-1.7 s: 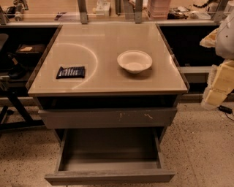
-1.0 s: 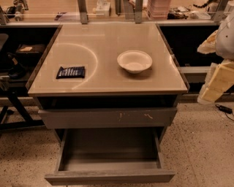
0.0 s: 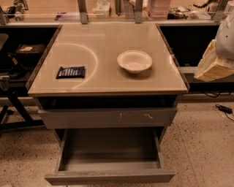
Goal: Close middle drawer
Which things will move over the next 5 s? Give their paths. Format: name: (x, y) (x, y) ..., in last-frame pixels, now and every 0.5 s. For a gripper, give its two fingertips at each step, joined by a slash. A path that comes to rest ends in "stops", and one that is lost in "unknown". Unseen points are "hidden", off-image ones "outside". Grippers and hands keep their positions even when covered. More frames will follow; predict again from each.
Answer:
robot gripper: (196, 77)/(195, 72) (195, 97)/(194, 91) (194, 116)/(192, 110) (189, 143)/(188, 133) (182, 160)/(180, 151) (173, 174)/(171, 166) (162, 186)/(161, 181) (160, 186)/(158, 182) (151, 186)/(150, 182) (147, 186)/(146, 182) (144, 186)/(144, 180)

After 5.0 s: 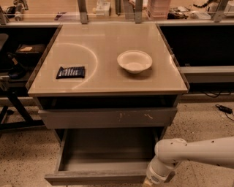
gray wooden drawer: (110, 157) (110, 155) (110, 153) (110, 153) (110, 150) (110, 144) (110, 141) (110, 141) stops
robot gripper: (144, 186)/(144, 180) (144, 182)/(144, 176) (144, 181)/(144, 175) (143, 181)/(144, 174) (143, 184)/(146, 170) (142, 186)/(148, 163) (142, 184)/(147, 167) (142, 178)/(144, 171) (141, 168)/(142, 162) (140, 163)/(142, 157) (140, 163)/(143, 155)

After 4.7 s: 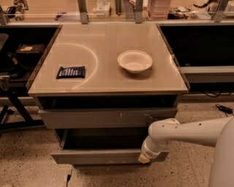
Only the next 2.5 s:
gray wooden drawer: (110, 140) (110, 139) (110, 139) (110, 137) (110, 134) (110, 130)
robot gripper: (140, 161)/(142, 156) (140, 164)/(143, 155) (139, 166)/(144, 154) (138, 169)/(145, 152) (138, 172)/(146, 147) (137, 174)/(148, 142)

